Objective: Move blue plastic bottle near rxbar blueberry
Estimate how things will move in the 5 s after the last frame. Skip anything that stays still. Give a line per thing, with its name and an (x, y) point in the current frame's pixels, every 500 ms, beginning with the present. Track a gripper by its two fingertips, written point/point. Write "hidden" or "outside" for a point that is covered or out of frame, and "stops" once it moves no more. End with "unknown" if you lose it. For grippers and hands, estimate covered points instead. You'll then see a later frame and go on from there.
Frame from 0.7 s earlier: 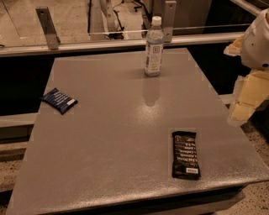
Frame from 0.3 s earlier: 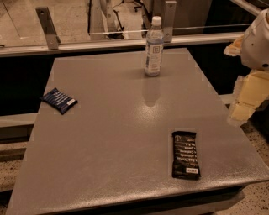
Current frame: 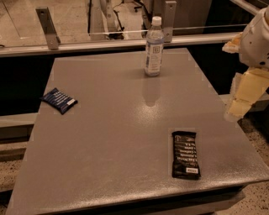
clear plastic bottle with blue label: (154, 48) (154, 48) (154, 48) (154, 48) (154, 48) (154, 48) (154, 48) (154, 49) (152, 50) (154, 38) (153, 34)
robot gripper with yellow fingers: (230, 118)/(224, 49) (213, 100)/(216, 40) (195, 82)/(207, 31) (178, 68)/(198, 25) (168, 62)/(189, 27) (158, 61)/(178, 31) (152, 63)/(168, 36) (147, 63)/(158, 41) (144, 55)/(148, 46) (146, 44)/(150, 34) (145, 40)/(149, 29)

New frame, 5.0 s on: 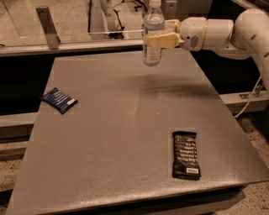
clear plastic bottle with blue label: (153, 34) (138, 43) (120, 50) (102, 57) (92, 61) (86, 65) (84, 65) stops
robot gripper with yellow fingers: (145, 40)/(149, 29) (130, 50)/(135, 38) (112, 58)/(118, 46) (95, 64)/(101, 52) (84, 68)/(91, 55) (78, 71)/(85, 59) (76, 73)/(83, 60) (77, 74)/(83, 61) (77, 74)/(84, 61) (81, 84)/(88, 55) (94, 79)/(100, 44)

